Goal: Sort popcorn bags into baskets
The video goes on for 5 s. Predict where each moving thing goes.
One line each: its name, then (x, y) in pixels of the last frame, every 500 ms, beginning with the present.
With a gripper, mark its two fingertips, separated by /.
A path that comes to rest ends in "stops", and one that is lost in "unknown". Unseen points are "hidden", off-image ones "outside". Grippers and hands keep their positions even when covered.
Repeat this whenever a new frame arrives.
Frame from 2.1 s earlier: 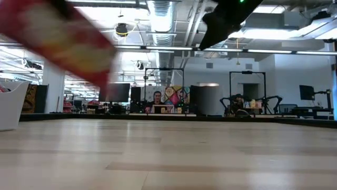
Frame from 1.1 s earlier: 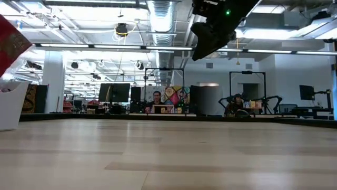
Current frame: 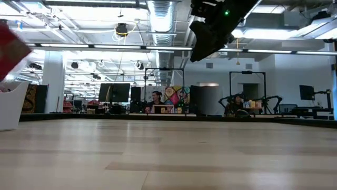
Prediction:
red popcorn bag: (4, 53) (4, 81) (2, 85) hidden hidden hidden hidden hidden hidden hidden hidden
robot's left gripper: outside outside outside outside outside outside outside outside (19, 9)/(24, 4) (150, 43)/(154, 34) (169, 53)/(172, 45)
robot's right gripper: (192, 61)/(197, 60) (192, 61)/(198, 60) (192, 61)/(197, 60) (192, 63)/(198, 61) (198, 79)/(204, 77) (198, 79)/(203, 77) (199, 80)/(204, 77) (198, 80)/(204, 78) (230, 72)/(232, 72) outside outside

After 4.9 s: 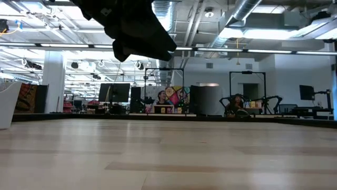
red popcorn bag: hidden hidden (213, 110) (213, 127) (213, 139) (213, 139) (180, 129) (172, 126) (172, 120) (170, 107) (167, 93)
robot's left gripper: (169, 53)/(172, 45) (168, 55)/(172, 48) (142, 67)/(147, 61) (124, 71)/(128, 67) (122, 72)/(127, 69) (126, 74)/(132, 71) (117, 83)/(123, 81) (110, 85)/(116, 83) (112, 84)/(118, 82) (113, 82)/(120, 81) (113, 78)/(120, 76)
robot's right gripper: outside outside (238, 69)/(239, 69) (210, 105)/(215, 108) (213, 94)/(206, 94) (187, 100)/(172, 102) (189, 139)/(182, 136) (195, 118)/(198, 119) (175, 110)/(178, 112) (180, 132)/(181, 132) (170, 79)/(170, 79)

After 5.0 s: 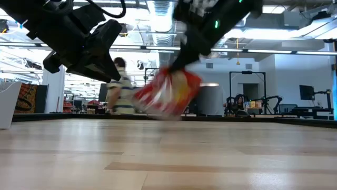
red popcorn bag: (167, 93) (158, 74) (149, 56) (145, 48) (141, 45) (109, 36) (58, 24) (36, 34) (13, 44) (28, 39) (67, 24)
robot's left gripper: (113, 78)/(120, 76) (120, 65)/(127, 62) (121, 53)/(131, 45) (128, 31)/(137, 20) (130, 40)/(131, 40) (104, 35)/(104, 34) outside outside outside outside outside
robot's right gripper: (170, 79)/(170, 79) (162, 42)/(162, 42) (153, 32)/(153, 32) (149, 28)/(150, 28) (146, 19)/(146, 19) (148, 32)/(153, 34) (158, 57)/(167, 59) (155, 53)/(165, 56) (157, 55)/(166, 58) (160, 63)/(169, 65) (163, 70)/(172, 71)

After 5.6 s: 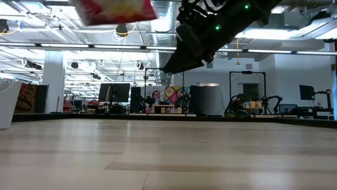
red popcorn bag: (114, 5) (88, 13) (62, 21) (31, 32) (9, 51) (2, 64) (1, 71) (1, 75) stops
robot's left gripper: outside outside (83, 1)/(83, 1) outside outside outside outside outside outside (108, 16)/(110, 14) (172, 41)/(172, 41)
robot's right gripper: (164, 72)/(173, 73) (165, 72)/(173, 73) (166, 73)/(174, 74) (166, 74)/(174, 75) (165, 73)/(173, 75) (165, 74)/(173, 75) (165, 74)/(173, 76) (165, 75)/(173, 76) (168, 77)/(175, 78) (205, 13)/(204, 25) (260, 2)/(259, 3)

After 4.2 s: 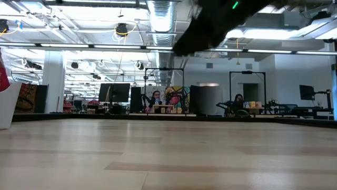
robot's left gripper: (57, 3)/outside (138, 35)/(140, 35) (171, 41)/(171, 41) (139, 35)/(139, 35) (114, 36)/(114, 36) (95, 41)/(95, 41) (89, 40)/(89, 40) (87, 49)/(87, 49) stops
robot's right gripper: (170, 61)/(176, 64) outside/(229, 4) outside (282, 1)/(282, 1) (274, 16)/(274, 16) (280, 8)/(279, 8) (270, 23)/(270, 23) (264, 46)/(264, 46) (264, 50)/(262, 52) stops

